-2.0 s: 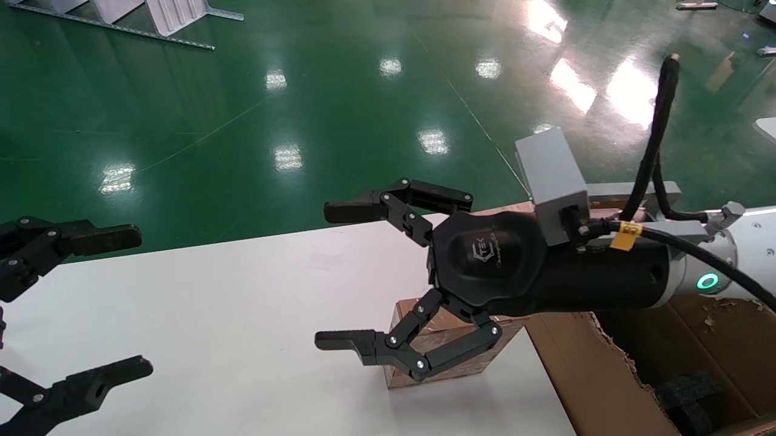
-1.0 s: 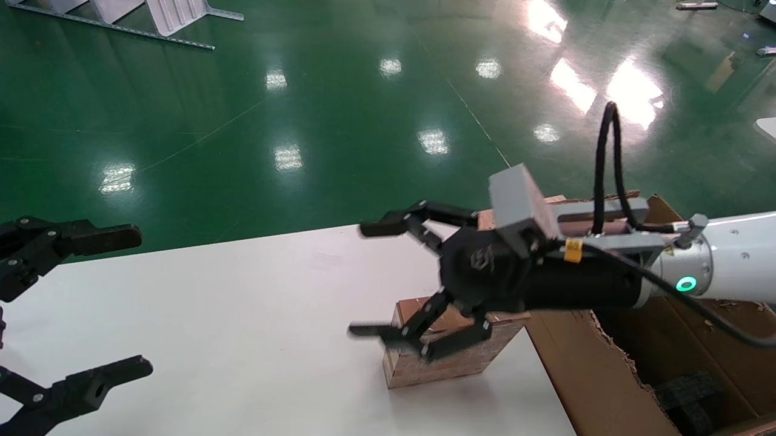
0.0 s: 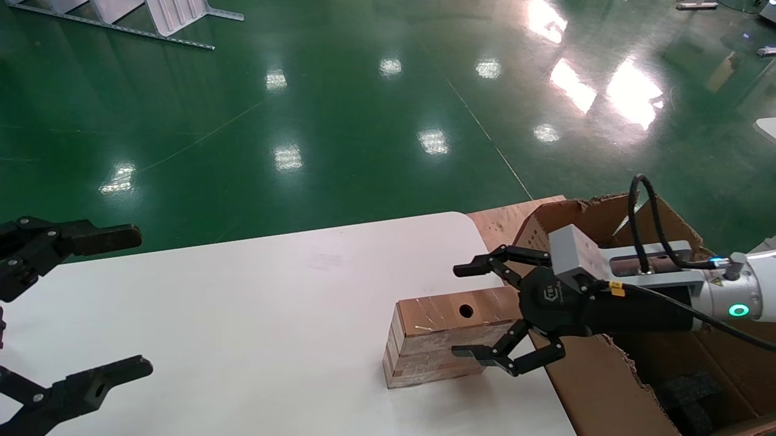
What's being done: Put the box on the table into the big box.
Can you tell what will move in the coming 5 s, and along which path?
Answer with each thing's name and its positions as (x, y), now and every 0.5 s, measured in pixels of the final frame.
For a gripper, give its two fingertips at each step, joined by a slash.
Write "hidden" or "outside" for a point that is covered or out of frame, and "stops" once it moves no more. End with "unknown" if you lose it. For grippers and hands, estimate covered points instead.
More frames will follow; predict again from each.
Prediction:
robot's left gripper: (64, 361)/(60, 245) (64, 361)/(60, 245) (64, 361)/(60, 245) (64, 361)/(60, 245) (64, 361)/(60, 245) (64, 361)/(60, 245) (64, 361)/(60, 245) (64, 361)/(60, 245) (65, 360)/(61, 245) (74, 347)/(70, 252) (89, 320)/(85, 269)
robot's right gripper: (450, 348)/(450, 285) (452, 344)/(452, 285) (454, 346)/(454, 287) (454, 350)/(454, 293) (454, 351)/(454, 294) (457, 350)/(457, 293) (460, 352)/(459, 295) (460, 354)/(459, 297) (460, 353)/(459, 296) (457, 349)/(457, 300) (450, 337)/(450, 308)

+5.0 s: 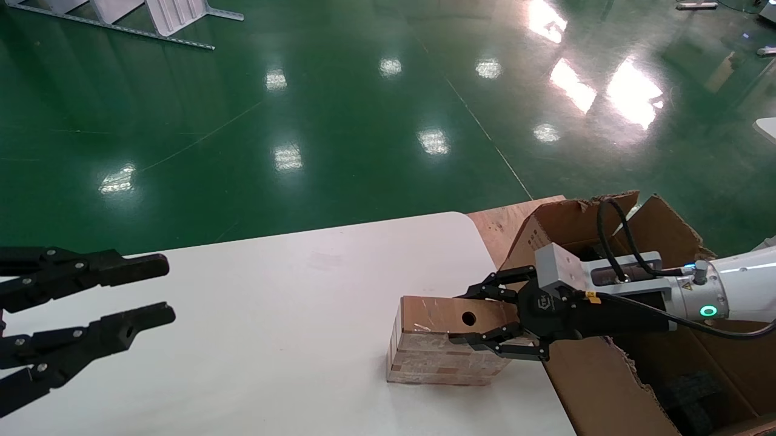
small brown cardboard box with a hole: (452, 340) (496, 238) (614, 202) (685, 239) (695, 285) (703, 303) (701, 313) (694, 315) (683, 317) (677, 319) (671, 321)
robot's left gripper: (89, 320)/(85, 269) (93, 299)/(92, 286) stops
robot's right gripper: (450, 337)/(450, 308) (478, 254)/(481, 228) (635, 170)/(647, 150) (693, 209)/(708, 198) (713, 248)/(731, 241) (725, 272)/(743, 268) (718, 290)/(737, 287) (707, 297)/(725, 295) (689, 305)/(706, 302) (678, 309)/(695, 306) (673, 313)/(692, 308)

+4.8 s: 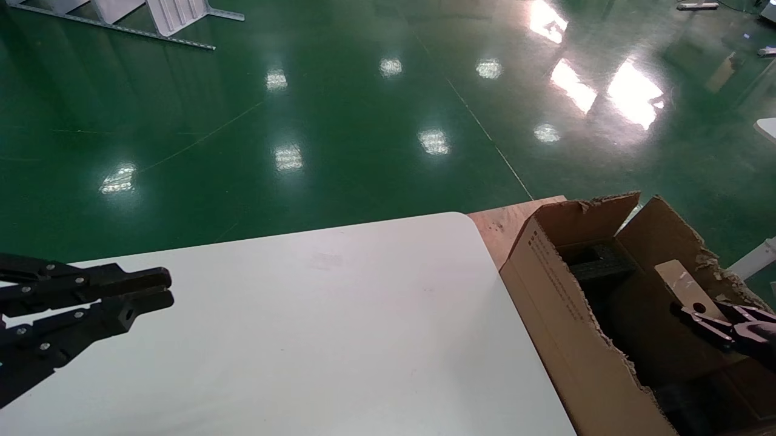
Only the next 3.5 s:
small brown cardboard box with a hole: (672, 322) (669, 320) (666, 318) (659, 322) (643, 343) stops
robot's left gripper: (93, 296)/(92, 288) (91, 311)/(89, 275) (79, 340)/(74, 255) (66, 358)/(62, 246) stops
robot's right gripper: (674, 310)/(691, 307) (672, 312)/(697, 307) (671, 312)/(708, 305) (665, 301)/(705, 291) (646, 261)/(684, 246) (619, 204)/(657, 183) (586, 199)/(620, 176) (503, 192)/(529, 163)

